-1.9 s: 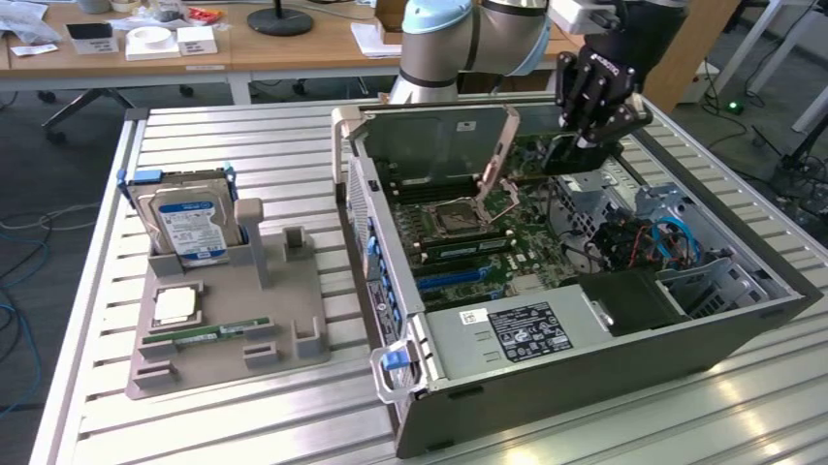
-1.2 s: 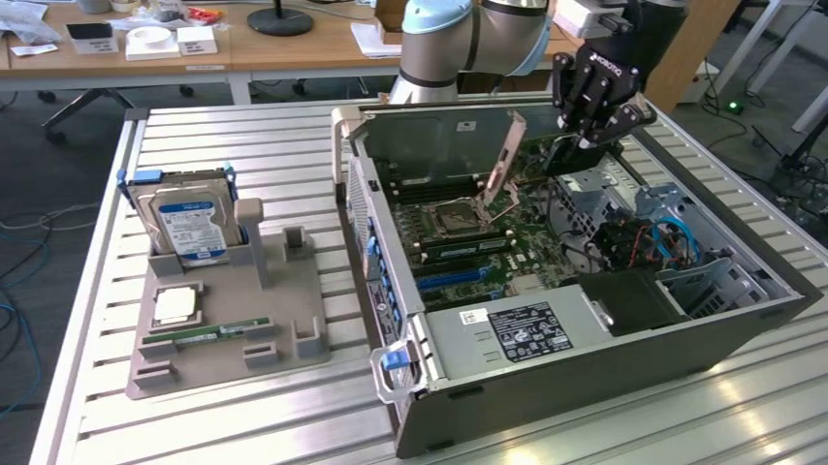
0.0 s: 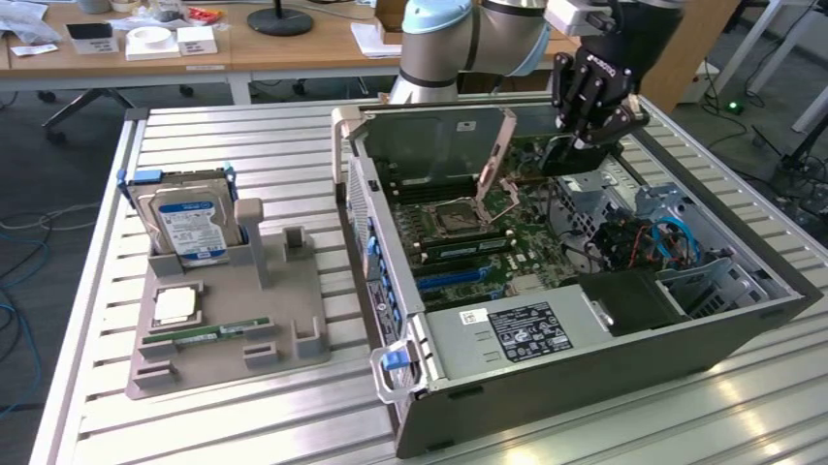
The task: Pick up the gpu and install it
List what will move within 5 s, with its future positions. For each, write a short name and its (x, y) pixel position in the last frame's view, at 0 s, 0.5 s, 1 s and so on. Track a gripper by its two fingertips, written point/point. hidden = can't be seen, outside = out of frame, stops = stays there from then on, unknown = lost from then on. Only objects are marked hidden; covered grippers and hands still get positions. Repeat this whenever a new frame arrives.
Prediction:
graphics card: (551, 151) (544, 153) (539, 154) (536, 155) (533, 159) (531, 164) (530, 167) stops
gripper: (558, 152)/(566, 161) (550, 153)/(558, 163) (545, 155)/(553, 165) (545, 156)/(552, 165) (544, 158)/(551, 168) (541, 164)/(548, 174) (540, 167)/(547, 176) stops

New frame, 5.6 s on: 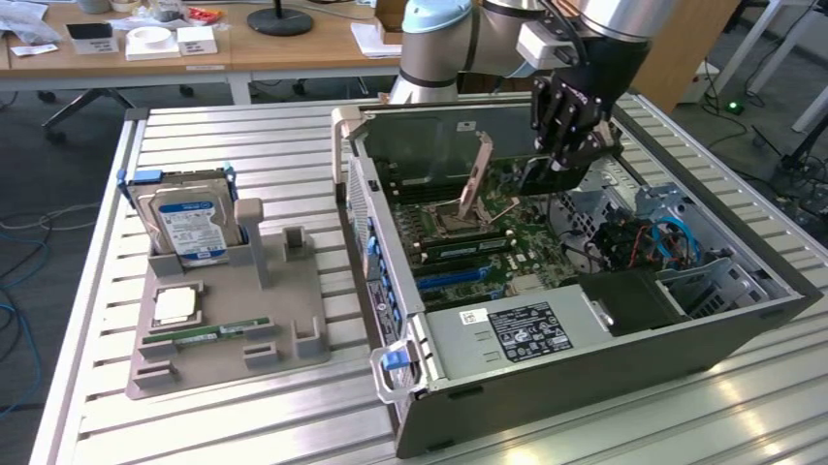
graphics card: (528, 172) (528, 173) (527, 174) (525, 177) (522, 180) (519, 184) (516, 187) (513, 190) (510, 194) stops
gripper: (538, 172)/(545, 181) (537, 173)/(544, 183) (537, 174)/(544, 183) (536, 177)/(543, 186) (533, 179)/(539, 188) (528, 182)/(535, 191) (523, 186)/(529, 195) (518, 190)/(524, 200) stops

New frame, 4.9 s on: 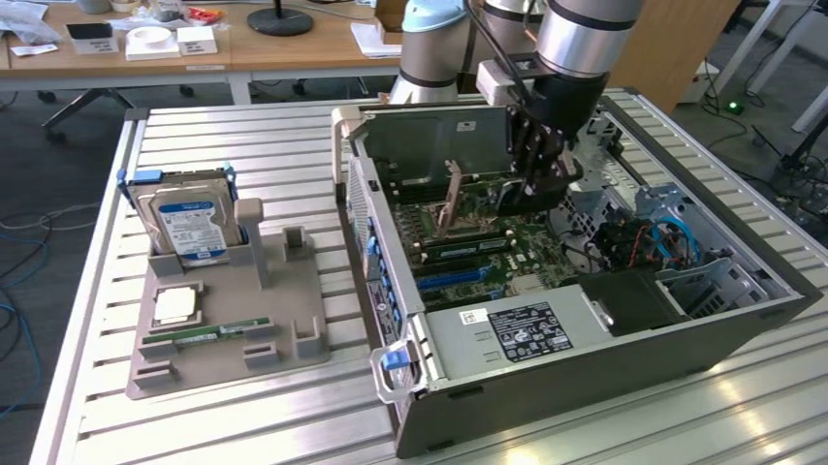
graphics card: (507, 195) (506, 197) (503, 199) (500, 203) (497, 206) (498, 209) (498, 212) (499, 215) (497, 216) (494, 216) (489, 218)
gripper: (516, 194)/(521, 204) (515, 196)/(521, 205) (512, 199)/(517, 208) (507, 203)/(512, 213) (505, 205)/(510, 215) (506, 207)/(511, 217) (507, 210)/(512, 220) (509, 214)/(514, 224) (508, 215)/(513, 225) (503, 215)/(508, 226) (499, 216)/(504, 226)

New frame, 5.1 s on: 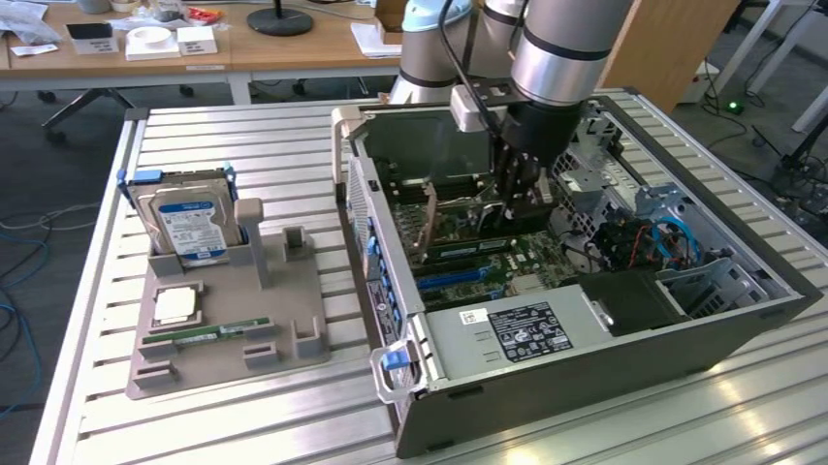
graphics card: (488, 218) (485, 222) (482, 225) (481, 229) (479, 231) (477, 233) (476, 235) stops
gripper: (498, 216)/(503, 227) (495, 219)/(499, 230) (492, 223)/(497, 233) (490, 226)/(494, 237) (488, 229)/(492, 239) (487, 231)/(491, 241) (486, 232)/(490, 243) stops

